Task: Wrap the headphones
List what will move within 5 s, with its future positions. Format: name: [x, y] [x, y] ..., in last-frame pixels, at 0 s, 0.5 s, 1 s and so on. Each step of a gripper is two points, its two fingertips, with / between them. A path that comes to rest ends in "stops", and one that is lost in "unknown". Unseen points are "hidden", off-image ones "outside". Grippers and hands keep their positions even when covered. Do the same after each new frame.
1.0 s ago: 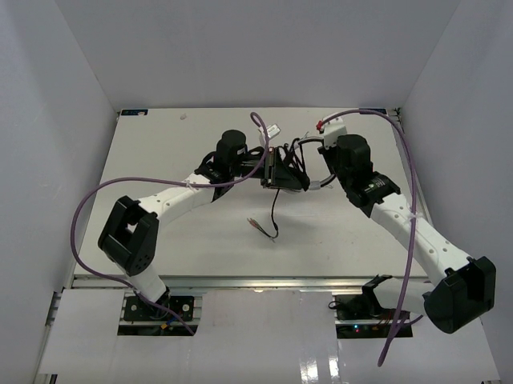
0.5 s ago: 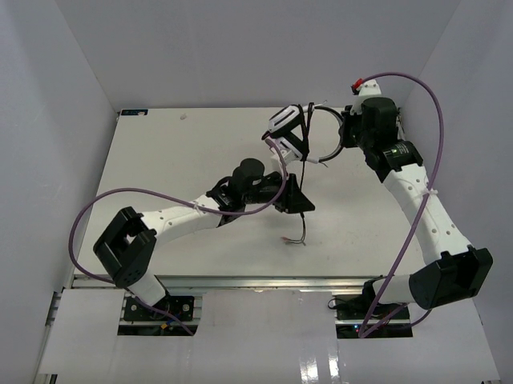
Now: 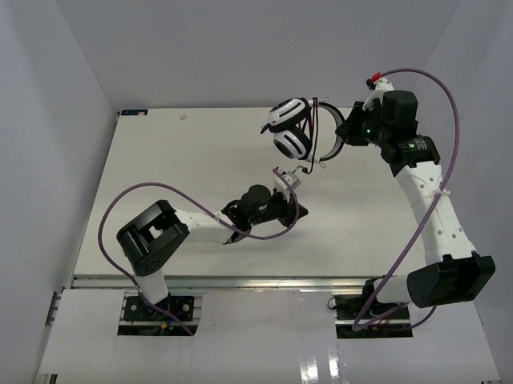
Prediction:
black and white wired headphones: [303, 130] [307, 127] [305, 129] [304, 131] [304, 131] [304, 132] [303, 133] [302, 135] [301, 157] [305, 192] [307, 211]
robot's left gripper: [308, 212]/[308, 212] [284, 209]/[298, 224] [300, 203]/[313, 221] [311, 192]/[313, 194] [298, 192]/[312, 207] [273, 191]/[292, 205] [311, 205]/[319, 225] [326, 209]/[326, 209] [300, 211]/[300, 211] [284, 197]/[284, 197] [282, 207]/[282, 208]
robot's right gripper: [338, 130]/[339, 130] [340, 127]/[341, 127] [338, 129]/[339, 129] [336, 131]/[337, 131] [336, 132]/[337, 132] [336, 132]/[337, 132] [336, 132]/[337, 132] [335, 134]/[336, 134] [329, 141]/[330, 140] [330, 162]/[330, 161] [322, 178]/[323, 176]

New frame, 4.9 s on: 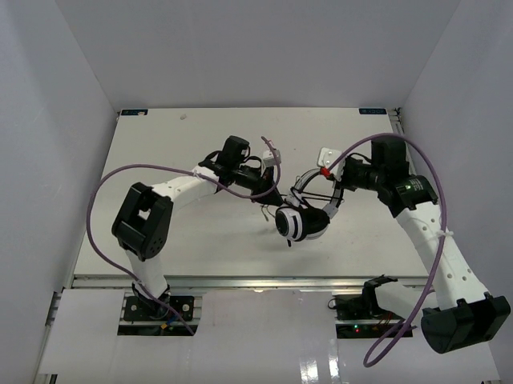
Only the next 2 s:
black and white wired headphones: [308, 210] [305, 219] [289, 206] [287, 204] [286, 203]
robot's left gripper: [283, 204]/[283, 204] [276, 203]/[276, 203] [266, 197]/[268, 196] [245, 180]/[256, 180] [216, 169]/[236, 177]
robot's right gripper: [325, 172]/[326, 171] [317, 183]/[318, 182] [306, 181]/[306, 180] [305, 183]/[322, 168] [335, 162]/[362, 152]

